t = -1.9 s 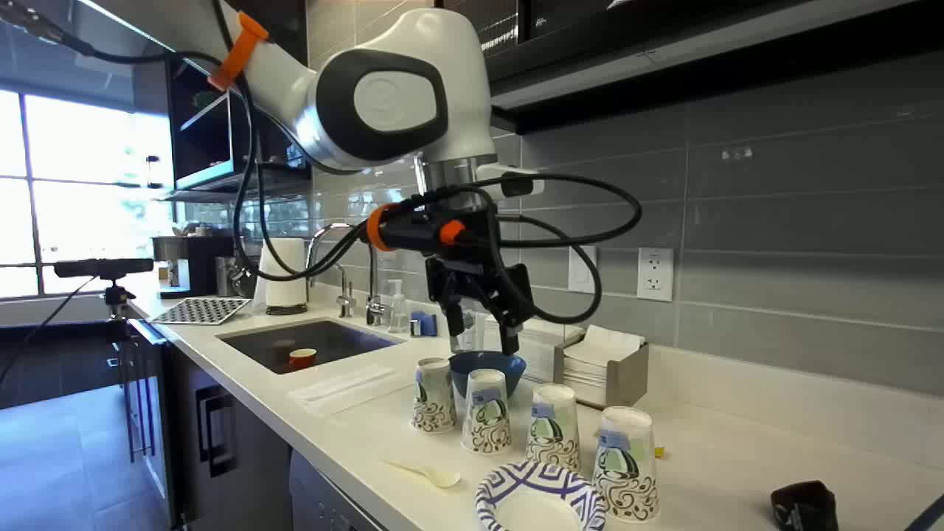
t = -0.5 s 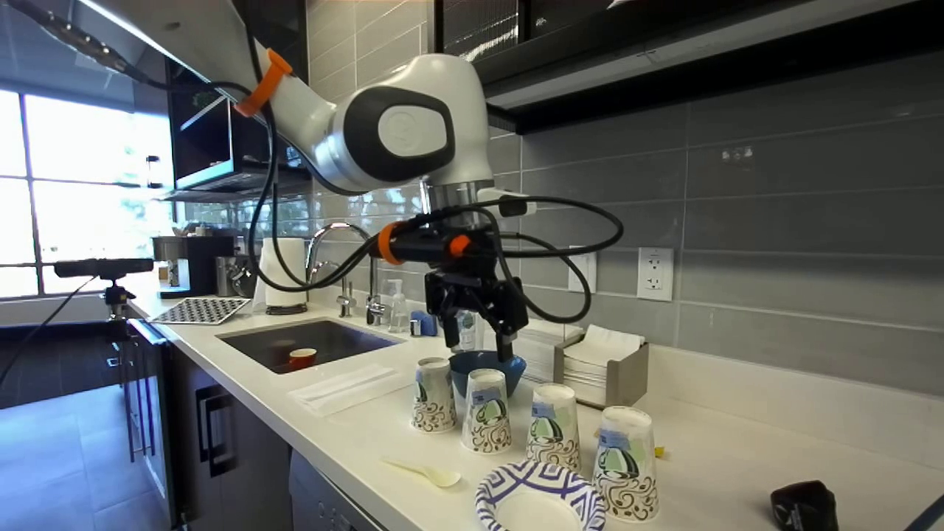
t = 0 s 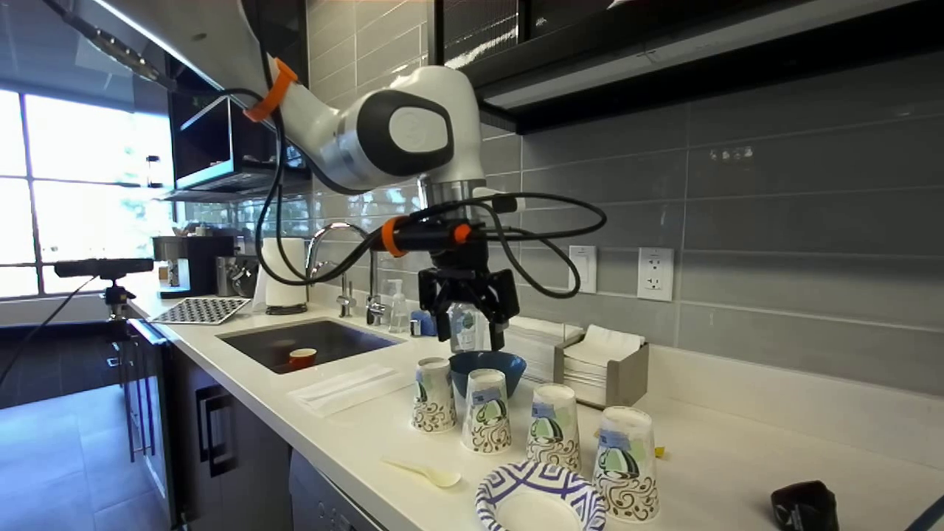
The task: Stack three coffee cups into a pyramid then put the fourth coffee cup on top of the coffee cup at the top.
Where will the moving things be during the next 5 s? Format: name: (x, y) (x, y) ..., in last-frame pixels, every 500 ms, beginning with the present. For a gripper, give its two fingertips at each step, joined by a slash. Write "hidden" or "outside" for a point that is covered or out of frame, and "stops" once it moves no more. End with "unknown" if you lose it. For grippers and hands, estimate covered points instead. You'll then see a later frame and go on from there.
gripper: (497, 348)/(448, 340) (545, 342)/(491, 338) (596, 357)/(539, 351) (620, 382)/(560, 374) (633, 398)/(575, 390) (627, 408)/(587, 402) (612, 411)/(598, 409) (608, 414)/(605, 414) (605, 413)/(603, 413) (595, 408)/(593, 407) (589, 406)/(587, 406)

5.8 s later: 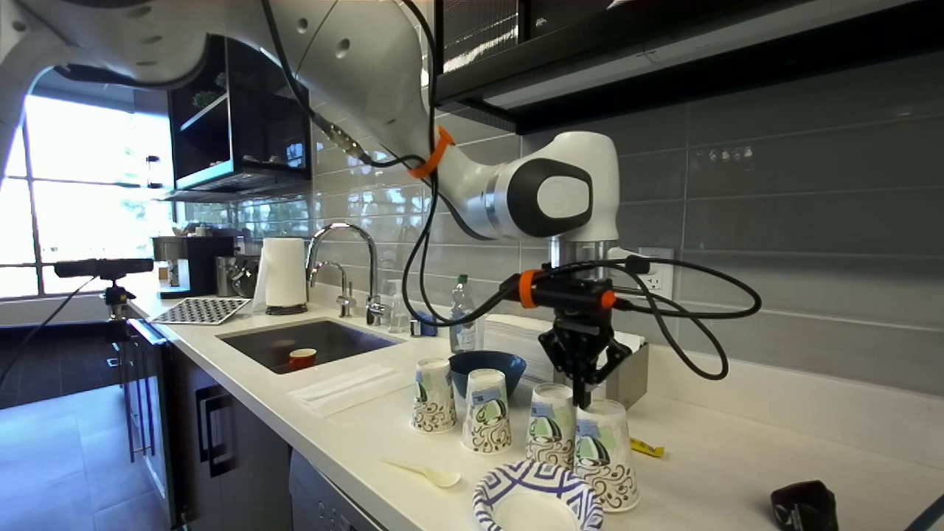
patterned paper coffee cup: (487, 412) (487, 412) (487, 412) (487, 412) (487, 412) (487, 412) (487, 412) (487, 412) (489, 413) (491, 403) (501, 355)
gripper: (584, 406)/(581, 405) (603, 399)/(571, 389) (577, 369)/(526, 355) (520, 371)/(474, 358) (509, 377)/(464, 365) (520, 372)/(474, 362) (529, 376)/(483, 367) (524, 382)/(490, 376) (511, 385)/(502, 383) (508, 381)/(507, 381) (515, 327)/(513, 327)

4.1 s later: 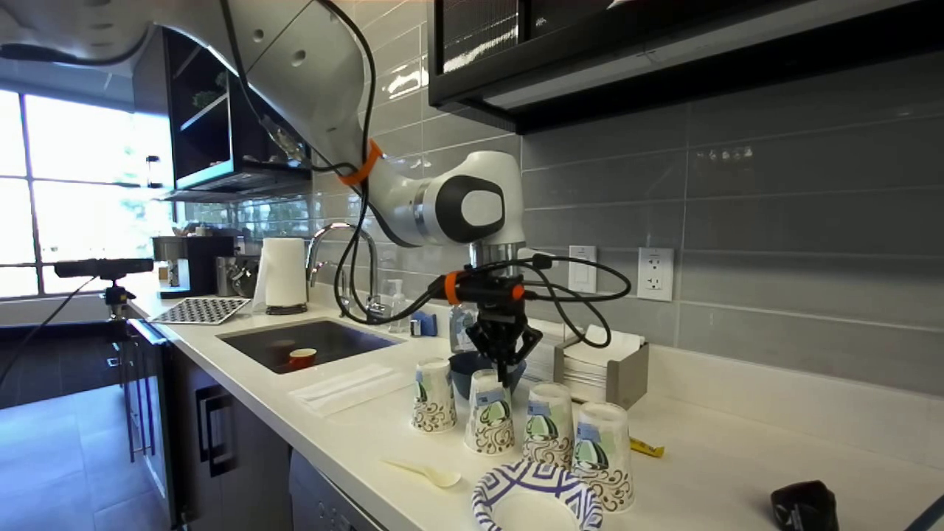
patterned paper coffee cup: (490, 413) (491, 399) (504, 338) (514, 314) (534, 324) (554, 337) (574, 350) (575, 354) (576, 358) stops
gripper: (507, 385)/(505, 384) (509, 373)/(508, 373) (518, 306)/(517, 306) (527, 280)/(526, 280) (560, 279)/(559, 279) (586, 292)/(585, 293) (589, 309)/(588, 310) (588, 318)/(587, 318) (595, 320)/(594, 320) stops

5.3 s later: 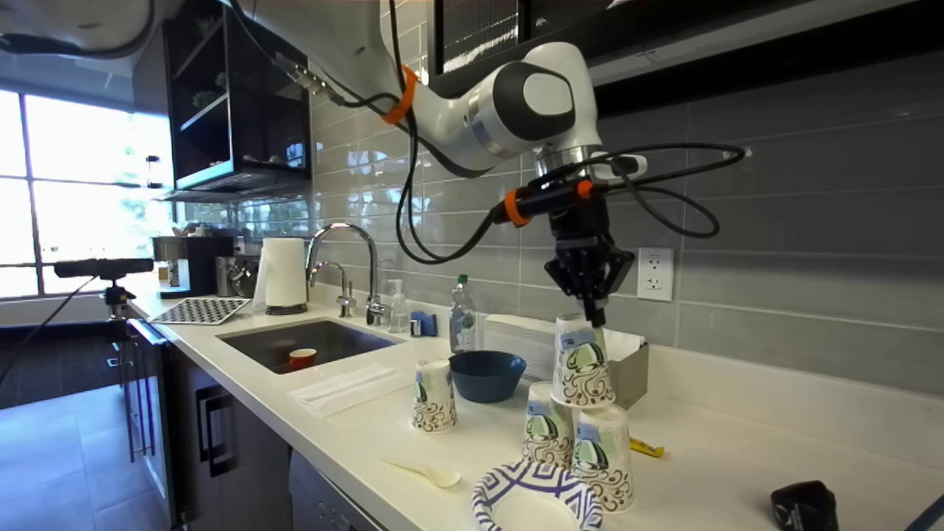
gripper: (600, 325)/(598, 325) (631, 313)/(599, 313) (624, 293)/(570, 294) (541, 288)/(494, 288) (532, 295)/(485, 294) (506, 302)/(460, 301) (479, 316)/(432, 314) (459, 319)/(413, 317) (448, 338)/(402, 335) (453, 356)/(407, 353) (455, 364)/(410, 361)

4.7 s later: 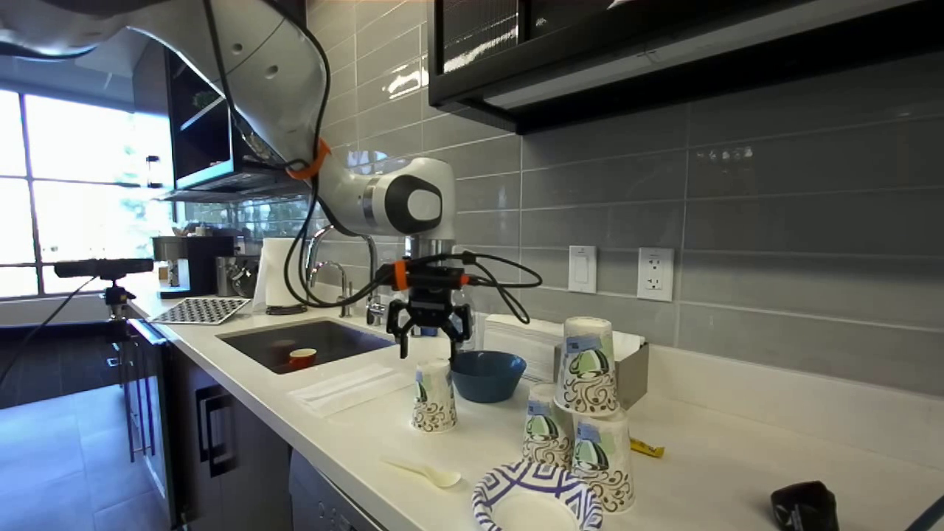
patterned paper coffee cup: (434, 395) (434, 395) (434, 395) (434, 395) (440, 375) (452, 338) (454, 324) (472, 291) (492, 255) (512, 218) (541, 222)
gripper: (452, 361)/(406, 357) (456, 365)/(411, 362) (454, 371)/(412, 368) (449, 373)/(416, 371) (451, 366)/(420, 364) (464, 317)/(432, 319) (467, 298)/(434, 301) (475, 249)/(443, 255) (506, 191)/(473, 202) (524, 181)/(489, 194) (558, 184)/(521, 197)

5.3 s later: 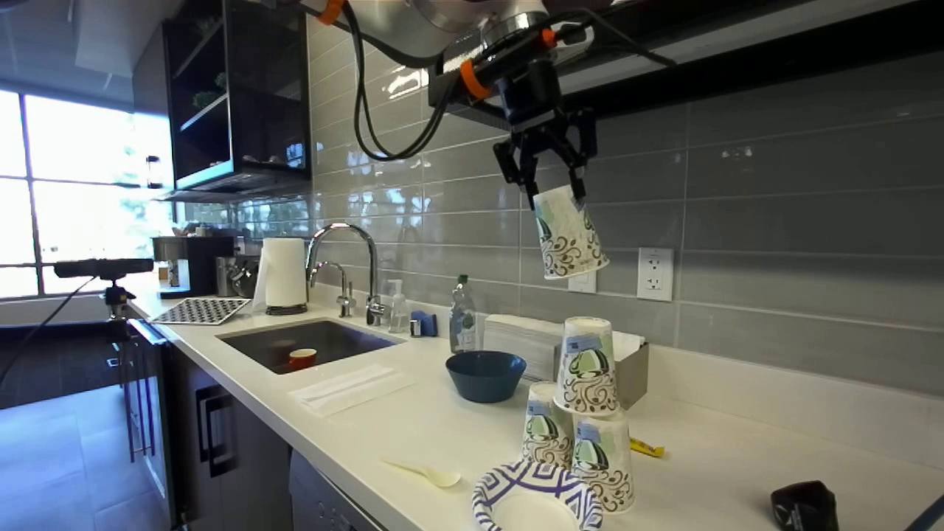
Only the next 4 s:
patterned paper coffee cup: (566, 233) (576, 250) (581, 260) (582, 274) (585, 279) (589, 282) (590, 288) (587, 344) (587, 356)
gripper: (581, 197)/(542, 208) (591, 215)/(552, 221) (599, 225)/(559, 229) (600, 240)/(561, 242) (604, 246)/(565, 247) (608, 249)/(569, 249) (610, 255)/(571, 254) (617, 255)/(569, 254) (623, 249)/(566, 249)

